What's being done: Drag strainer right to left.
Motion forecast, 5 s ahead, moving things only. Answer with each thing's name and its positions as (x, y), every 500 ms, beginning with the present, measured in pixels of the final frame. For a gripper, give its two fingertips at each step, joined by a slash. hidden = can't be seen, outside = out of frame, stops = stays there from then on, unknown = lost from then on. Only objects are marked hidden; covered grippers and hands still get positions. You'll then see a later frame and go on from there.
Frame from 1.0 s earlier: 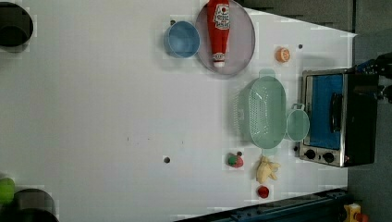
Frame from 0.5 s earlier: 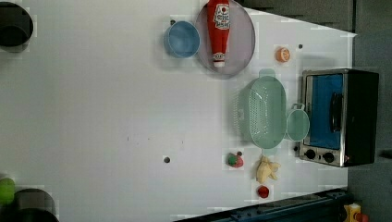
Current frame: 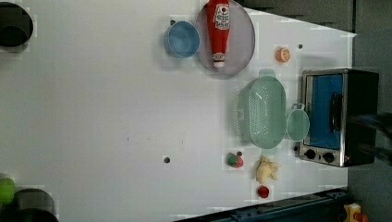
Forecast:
green oval strainer: (262, 113) (262, 113) (262, 113) (262, 113) (257, 114) (246, 115) (236, 116) (216, 115) (195, 115) (180, 113) (167, 118)
black robot gripper: (349, 119)/(359, 147) (266, 128)/(279, 152) (260, 118)/(268, 144) (254, 109)/(257, 135) (245, 104)/(246, 131) (233, 104)/(233, 131) (221, 104)/(221, 131) (201, 102)/(202, 130) (180, 101)/(181, 130) (162, 98)/(164, 128) (147, 102)/(149, 133)

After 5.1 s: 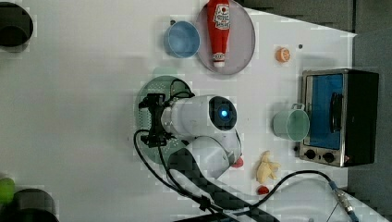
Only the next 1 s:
green oval strainer: (164, 119) (159, 118) (154, 118)
black robot gripper: (143, 104)/(145, 134) (145, 109)/(151, 140) (147, 114)/(157, 145)

